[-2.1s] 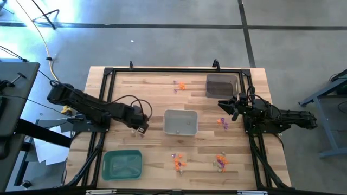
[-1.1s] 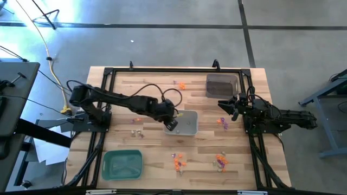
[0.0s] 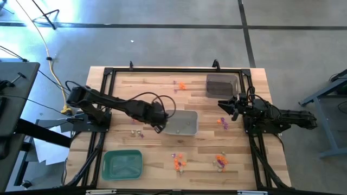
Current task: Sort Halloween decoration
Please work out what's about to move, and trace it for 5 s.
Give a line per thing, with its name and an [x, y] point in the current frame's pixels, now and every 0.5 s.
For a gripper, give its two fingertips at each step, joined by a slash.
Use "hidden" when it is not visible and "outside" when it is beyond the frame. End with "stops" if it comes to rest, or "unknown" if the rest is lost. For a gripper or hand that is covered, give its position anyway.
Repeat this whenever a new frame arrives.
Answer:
robot's left gripper: [152, 116]/[155, 119] [134, 122]/[138, 124] [130, 129]/[134, 131] [131, 132]/[134, 133] [131, 131]/[134, 133] [131, 131]/[134, 132] [132, 131]/[133, 132] [130, 130]/[131, 131] [131, 129]/[133, 129] [141, 122]/[142, 123] [158, 116]/[159, 117]

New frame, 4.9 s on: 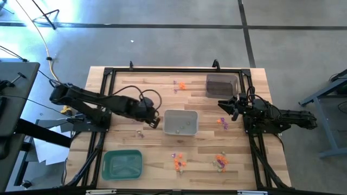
robot's left gripper: [153, 116]/[154, 117] [171, 119]/[171, 120] [173, 122]/[174, 123] [173, 122]/[173, 123] [172, 122]/[174, 126] [173, 118]/[176, 123] [153, 115]/[156, 120] [138, 125]/[142, 129] [137, 130]/[141, 133] [136, 128]/[140, 131] [139, 129]/[139, 130]

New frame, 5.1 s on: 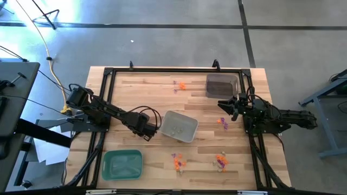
robot's left gripper: [139, 129]/[139, 130] [140, 127]/[141, 127] [151, 122]/[152, 123] [168, 118]/[169, 119] [177, 122]/[178, 123] [178, 125]/[179, 126] [177, 124]/[179, 127] [178, 121]/[180, 125] [158, 115]/[161, 119] [134, 129]/[138, 132] [133, 141]/[136, 145]

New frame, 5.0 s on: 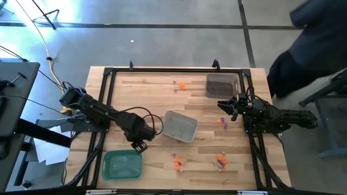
robot's left gripper: [133, 141]/[136, 145] [141, 143]/[144, 146] [140, 144]/[142, 148] [140, 148]/[143, 151] [139, 146]/[142, 149] [139, 146]/[142, 149] [139, 146]/[140, 147] [140, 145]/[141, 146] [138, 147]/[142, 150] [137, 150]/[141, 153] [138, 151]/[142, 154]

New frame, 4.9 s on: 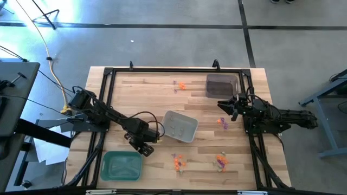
robot's left gripper: [137, 150]/[141, 154] [138, 150]/[142, 154] [137, 150]/[139, 151] [139, 149]/[140, 150] [139, 147]/[141, 147] [141, 141]/[142, 142] [144, 131]/[145, 131] [162, 119]/[162, 119] [171, 117]/[172, 118] [177, 118]/[178, 121] [177, 111]/[178, 114]

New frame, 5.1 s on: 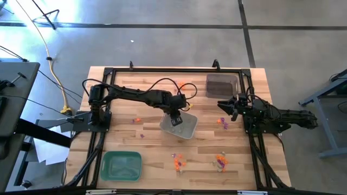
robot's left gripper: [177, 110]/[178, 113] [177, 111]/[179, 114] [159, 106]/[161, 109] [141, 113]/[144, 116] [135, 115]/[139, 119] [136, 118]/[140, 122] [137, 117]/[139, 120] [141, 117]/[141, 118] [143, 115]/[143, 115] [141, 115]/[143, 116] [141, 116]/[144, 119]

